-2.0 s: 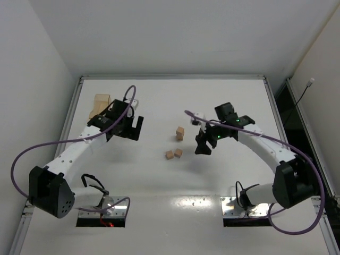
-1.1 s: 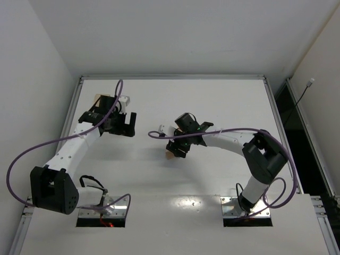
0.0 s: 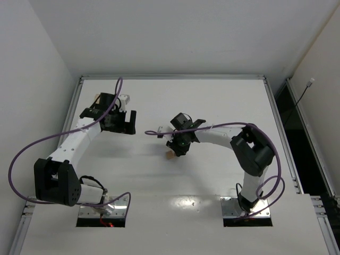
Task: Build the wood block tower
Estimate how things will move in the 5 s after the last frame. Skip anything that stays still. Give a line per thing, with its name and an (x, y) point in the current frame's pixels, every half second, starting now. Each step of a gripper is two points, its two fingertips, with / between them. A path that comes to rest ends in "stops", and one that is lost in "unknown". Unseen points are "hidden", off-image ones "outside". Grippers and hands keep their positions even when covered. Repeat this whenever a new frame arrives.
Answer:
small wooden cube: hidden (180, 150) (185, 141) hidden hidden hidden hidden (180, 127) stops
robot's left gripper: (119, 130)/(136, 133) (119, 131)/(136, 133) (119, 130)/(136, 133) (119, 130)/(136, 132) (117, 130)/(134, 132) (117, 130)/(134, 132) (117, 130)/(134, 132) (117, 130)/(134, 132) (118, 130)/(134, 132) (129, 133)/(144, 139) (163, 145)/(171, 156)
robot's right gripper: (178, 154)/(178, 152) (182, 155)/(182, 151) (184, 138)/(184, 134) (183, 131)/(184, 128) (181, 130)/(181, 127) (180, 129)/(181, 126) (180, 129)/(181, 126) (180, 129)/(181, 125) (181, 131)/(182, 123) (204, 116)/(210, 106) (236, 117)/(247, 111)

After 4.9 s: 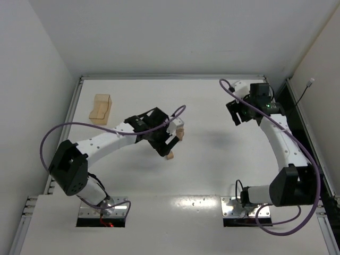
small wooden cube: (169, 155) hidden hidden hidden (179, 143) hidden hidden (180, 124) stops
robot's left gripper: (160, 143)/(168, 154) (165, 150)/(170, 161) (167, 152)/(171, 161) (172, 153)/(173, 156) (180, 139)/(183, 142) (179, 123)/(182, 126) (176, 119)/(179, 122) (179, 122)/(182, 125) stops

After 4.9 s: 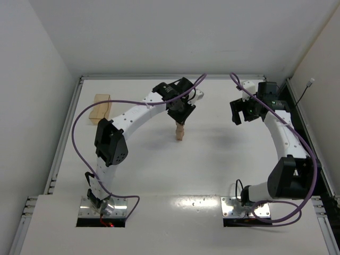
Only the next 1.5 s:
robot's left gripper: (180, 122)/(183, 124) (179, 122)/(183, 124) (176, 120)/(187, 128) (163, 103)/(180, 112)

